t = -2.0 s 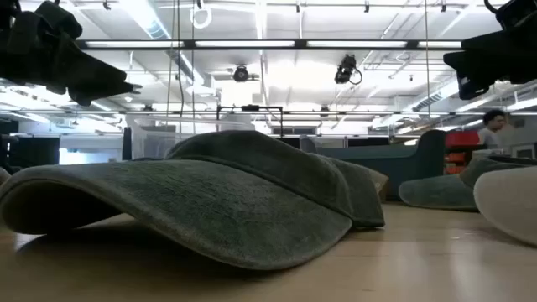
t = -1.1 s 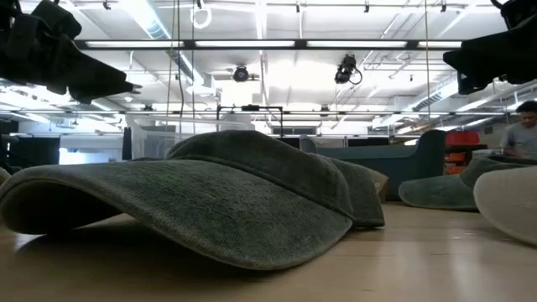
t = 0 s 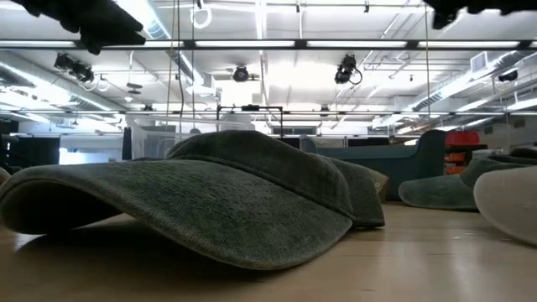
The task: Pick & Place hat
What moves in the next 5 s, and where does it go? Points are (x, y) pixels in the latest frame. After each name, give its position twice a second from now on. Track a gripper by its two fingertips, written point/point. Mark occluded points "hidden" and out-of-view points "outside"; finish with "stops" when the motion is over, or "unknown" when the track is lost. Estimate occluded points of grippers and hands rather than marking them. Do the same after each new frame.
dark green baseball cap: (164, 185) (164, 185) hidden hidden (180, 107) (190, 89) (195, 103) (195, 141) (196, 153) (197, 166) (197, 166)
dark green baseball cap: (201, 197) (201, 197) (201, 197) (201, 197) (210, 207) stops
robot's left gripper: (147, 45)/(144, 33) (142, 115)/(143, 104) (157, 165)/(167, 162) (160, 182)/(163, 181) (187, 81)/(187, 81) (215, 34)/(215, 34) (198, 99)/(198, 99) (205, 135)/(207, 136) (208, 122)/(215, 125) (204, 79)/(211, 77) (200, 73)/(203, 69)
robot's right gripper: outside (366, 43)/(357, 49) (353, 87)/(344, 90) (352, 88)/(342, 91) (352, 87)/(343, 91) (352, 87)/(343, 91) (352, 88)/(343, 92) (358, 96)/(348, 98) (345, 78)/(335, 85) (288, 73)/(273, 83) (248, 112)/(231, 118)

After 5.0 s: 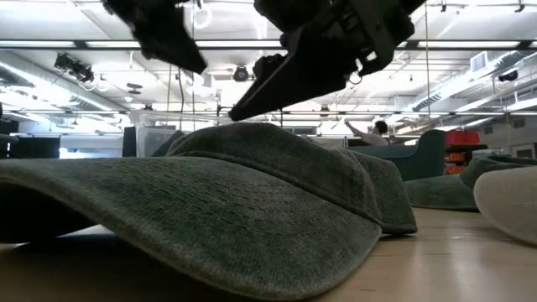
dark green baseball cap: (210, 207) (208, 205) (206, 203) (203, 199) (197, 186) (197, 154) (210, 154) (205, 154) (202, 156) (201, 158) (200, 161)
robot's left gripper: (200, 73)/(203, 69) (173, 102)/(166, 98) (177, 101)/(164, 97) (178, 94)/(163, 87) (202, 69)/(179, 52) (203, 105)/(180, 86) (232, 100)/(214, 86) (228, 115)/(209, 100) (231, 114)/(217, 96) (221, 117)/(213, 108) (220, 124)/(219, 123)
robot's right gripper: (248, 112)/(231, 118) (270, 91)/(238, 122) (275, 131)/(246, 150) (286, 176)/(262, 179) (264, 168)/(261, 167) (247, 121)/(246, 121) (260, 115)/(259, 115) (253, 110)/(252, 110) (251, 109)/(250, 109) (244, 107)/(243, 106) (250, 107)/(242, 98)

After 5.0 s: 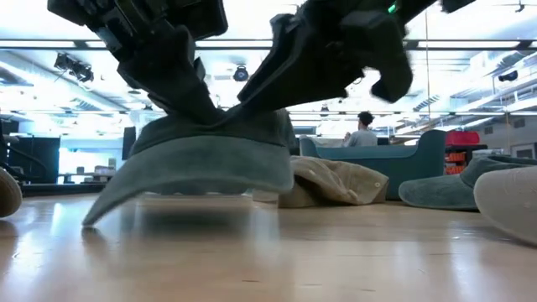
dark green baseball cap: (200, 161) (200, 133) (201, 105) (200, 134) (200, 142) stops
dark green baseball cap: (477, 185) (477, 185) (477, 185) (477, 185) (477, 185) (477, 185) (476, 184) (475, 183) (409, 130) (284, 60) (293, 92)
robot's left gripper: (220, 124)/(219, 123) (233, 32)/(234, 31) (221, 66)/(221, 65) (216, 117)/(218, 117) (210, 97)/(221, 98) (204, 52)/(209, 45) (202, 53)/(205, 42) (203, 56)/(206, 44) (202, 48)/(206, 27) (208, 38)/(213, 11) (215, 31)/(222, 2)
robot's right gripper: (250, 107)/(242, 98) (283, 68)/(278, 60) (282, 91)/(279, 81) (287, 100)/(283, 87) (304, 115)/(299, 101) (404, 113)/(387, 110) (496, 146)/(466, 148) (494, 181)/(473, 178) (414, 106)/(413, 106) (284, 32)/(284, 32) (291, 63)/(290, 62)

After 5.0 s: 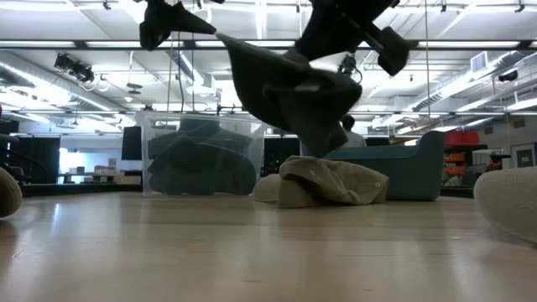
dark green baseball cap: (200, 141) (200, 141) (200, 141) (200, 141) (200, 141) (196, 149) (196, 149) (196, 149) (200, 153) stops
dark green baseball cap: (293, 92) (281, 85) (268, 90) (237, 40) (217, 92) (204, 119) (203, 120) (203, 120) (206, 130) (211, 130) (211, 132)
robot's left gripper: (215, 31)/(222, 2) (226, 61)/(235, 39) (232, 56)/(233, 55) (212, 15)/(213, 14) (201, 69)/(201, 69) (175, 115)/(178, 114) (161, 85)/(169, 80) (186, 69)/(187, 69) (177, 139)/(177, 139) (188, 111)/(188, 111) (198, 131)/(198, 131)
robot's right gripper: (291, 63)/(290, 62) (279, 57)/(278, 56) (285, 67)/(280, 60) (303, 76)/(297, 70) (305, 78)/(299, 72) (306, 79)/(300, 74) (321, 91)/(315, 88) (319, 89)/(313, 86) (319, 89)/(313, 86) (318, 88)/(312, 86) (313, 84)/(309, 82)

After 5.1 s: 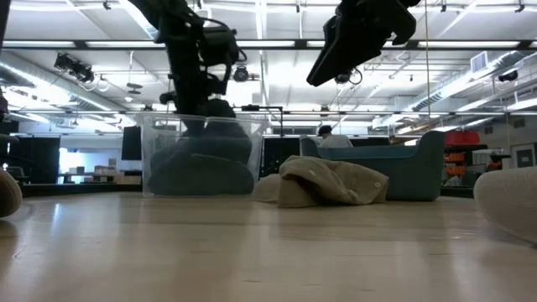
tan baseball cap: (321, 182) (321, 182) (321, 182) (321, 182) (325, 180) (335, 162) (363, 97) (379, 104) (375, 141) (378, 154) hidden
robot's left gripper: (198, 140)/(198, 140) (204, 105)/(204, 105) (196, 63)/(197, 62) (193, 48)/(193, 44) (197, 49)/(198, 45) stops
robot's right gripper: (313, 84)/(309, 82) (318, 85)/(312, 85) (307, 114)/(299, 109) (301, 161)/(293, 152) (304, 182)/(301, 178) (306, 153)/(306, 153) (341, 78)/(341, 78) (365, 101)/(365, 101) (358, 134)/(357, 134) (366, 155)/(360, 152) (370, 125)/(362, 117)

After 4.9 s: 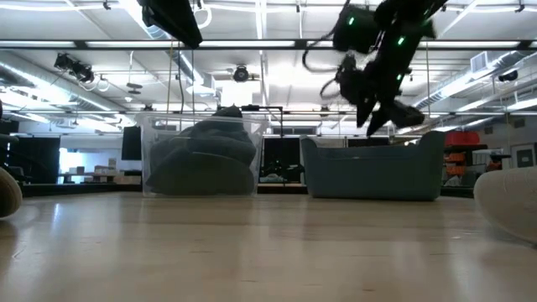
beige baseball cap: (520, 203) (520, 203) (520, 203) (514, 204) (504, 204) (492, 201) (485, 197) (475, 202) (430, 140) (388, 84) (390, 105)
robot's right gripper: (368, 136)/(359, 127) (418, 80)/(399, 82) outside outside outside outside/(516, 160) outside/(473, 155) (489, 192)/(431, 180) (406, 134)/(402, 133) (354, 65)/(353, 64) (359, 118)/(358, 118)

